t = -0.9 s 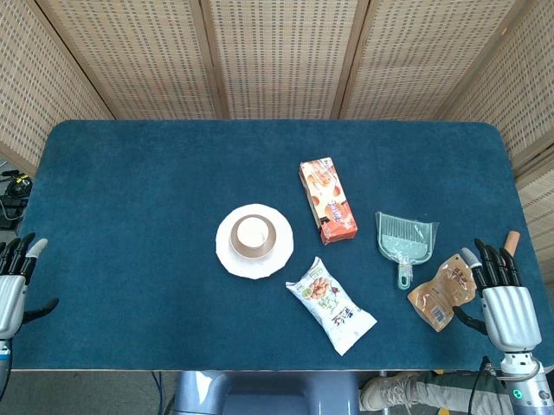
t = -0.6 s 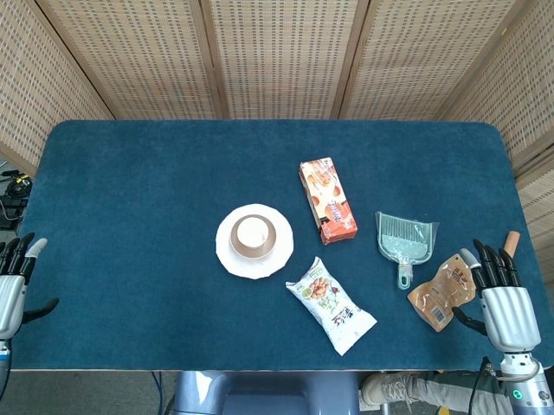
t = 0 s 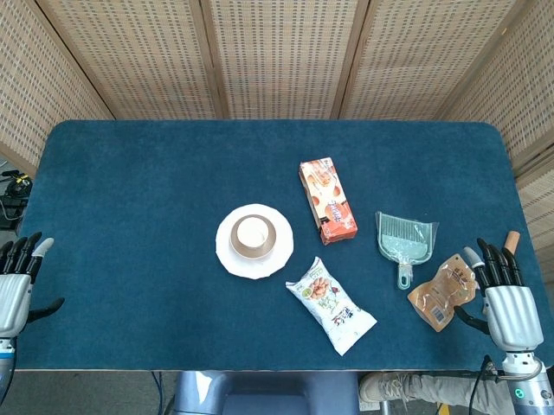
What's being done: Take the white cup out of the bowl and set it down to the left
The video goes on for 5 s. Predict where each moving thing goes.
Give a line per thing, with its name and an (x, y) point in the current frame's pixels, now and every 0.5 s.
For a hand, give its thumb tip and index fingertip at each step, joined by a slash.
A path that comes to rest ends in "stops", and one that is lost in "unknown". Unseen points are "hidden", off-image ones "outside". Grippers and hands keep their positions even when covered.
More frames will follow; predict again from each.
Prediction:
white paper cup: (253, 233) (253, 233) (253, 233) (256, 232) (254, 233) (255, 229) (198, 218) (159, 229) (152, 237) stops
left robot hand: (63, 299)/(53, 239) (122, 266)/(127, 224) (186, 248)/(204, 199) (238, 245)/(257, 203) (249, 249)/(267, 212) (253, 241)/(267, 210) (191, 233)/(205, 197) (151, 244)/(165, 208) (143, 253)/(156, 215) (134, 255)/(146, 200) (108, 251)/(106, 188)
right robot hand: (454, 307)/(466, 248) (461, 302)/(477, 242) (473, 296)/(493, 236) (486, 291)/(514, 231) (493, 289)/(525, 230) (494, 288)/(530, 229) (489, 292)/(520, 231) (478, 294)/(507, 234) (476, 296)/(505, 237) (479, 298)/(507, 238) (486, 301)/(507, 240)

